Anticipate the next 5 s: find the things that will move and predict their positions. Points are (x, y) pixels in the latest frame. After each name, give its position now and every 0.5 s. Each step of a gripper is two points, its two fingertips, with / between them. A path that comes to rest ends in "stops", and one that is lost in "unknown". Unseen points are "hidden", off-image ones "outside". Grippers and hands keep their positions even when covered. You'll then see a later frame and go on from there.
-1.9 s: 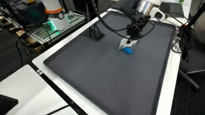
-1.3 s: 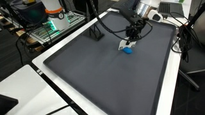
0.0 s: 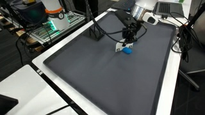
white dough scraper: (124, 46) (121, 45) (119, 43) (116, 42) (114, 29) (112, 21) (108, 19) (105, 20) (105, 21) (103, 23) (100, 28)
gripper: (123, 46)/(123, 46) (119, 48)/(119, 48) (117, 48)/(116, 48) (114, 43)/(114, 43) (111, 31)/(111, 30) (109, 22)/(110, 22) (106, 17)/(107, 17) (102, 19)/(103, 19) (103, 19)/(103, 19) (103, 20)/(104, 20) (101, 24)/(101, 24)

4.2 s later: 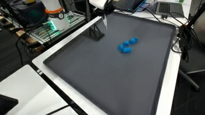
white dough scraper: (105, 21) (102, 25) (100, 29) (99, 32) (98, 33) stops
gripper: (103, 19)/(104, 19) (102, 21)/(103, 21) (101, 26)/(101, 26) (99, 29)/(99, 29) (99, 31)/(99, 31) stops

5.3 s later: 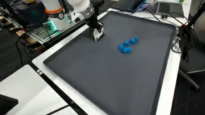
gripper: (100, 32)/(100, 32) (100, 32)/(100, 32) (100, 32)/(100, 32) (98, 32)/(101, 33) (96, 31)/(105, 33) (95, 31)/(105, 33) (94, 31)/(103, 33) (93, 29)/(103, 32) (91, 26)/(101, 29) (89, 19)/(101, 21) (92, 9)/(107, 8)

